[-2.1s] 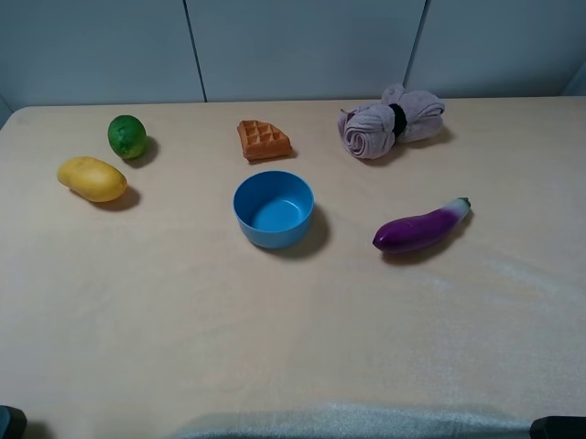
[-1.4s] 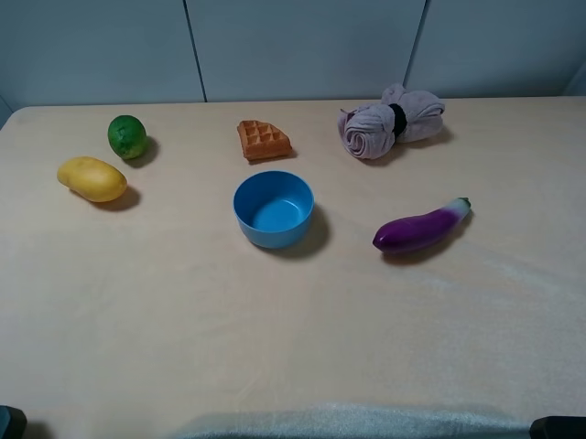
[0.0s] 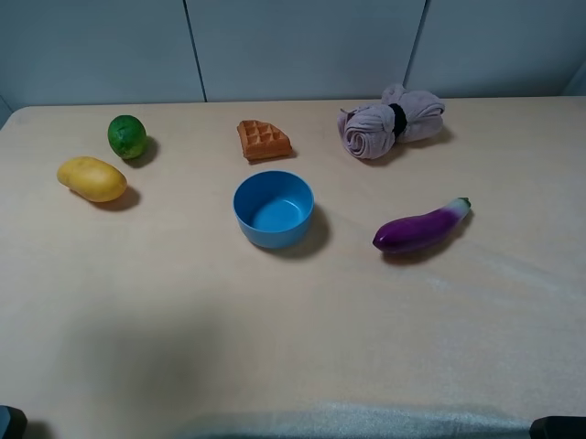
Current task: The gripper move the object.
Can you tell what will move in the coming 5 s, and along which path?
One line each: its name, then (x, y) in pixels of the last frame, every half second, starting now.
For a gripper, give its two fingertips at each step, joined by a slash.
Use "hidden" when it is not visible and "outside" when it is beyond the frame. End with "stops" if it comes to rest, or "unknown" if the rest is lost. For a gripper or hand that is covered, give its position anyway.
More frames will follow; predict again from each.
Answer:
black gripper: outside outside (10, 58)/(61, 58) (41, 92)/(103, 89) (70, 123)/(127, 117) (84, 131)/(137, 124) (97, 139)/(147, 131) (103, 150)/(152, 142) (105, 150)/(154, 143) stops

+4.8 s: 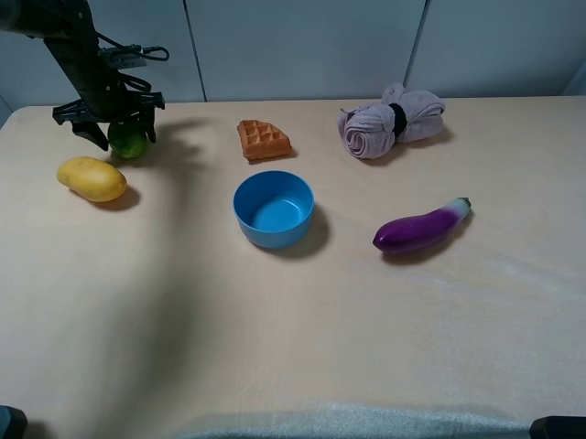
green lime: (127, 137) (127, 137) (127, 135) (155, 100) (183, 91) (205, 118) (198, 123) (196, 130) (201, 141) stops
black gripper: (106, 150)/(154, 143) (112, 150)/(149, 144) (112, 148)/(149, 142) (141, 112)/(179, 109) (168, 100)/(207, 104) (188, 123)/(227, 133) (181, 128)/(219, 138) (179, 136)/(216, 145) (183, 146)/(219, 156) stops

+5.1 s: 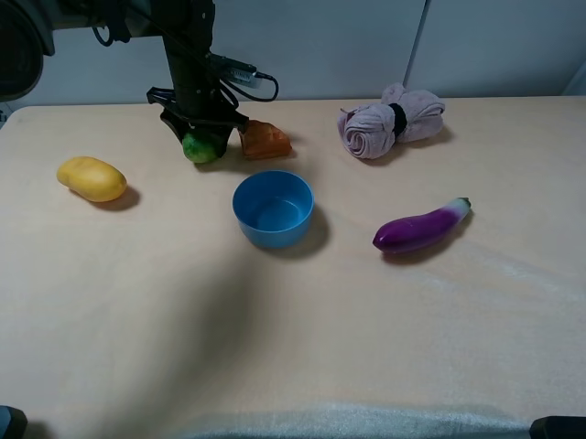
black gripper: (185, 148)/(221, 157) (181, 146)/(222, 157) (176, 139)/(223, 153) (139, 56)/(197, 71) outside outside outside outside outside outside outside

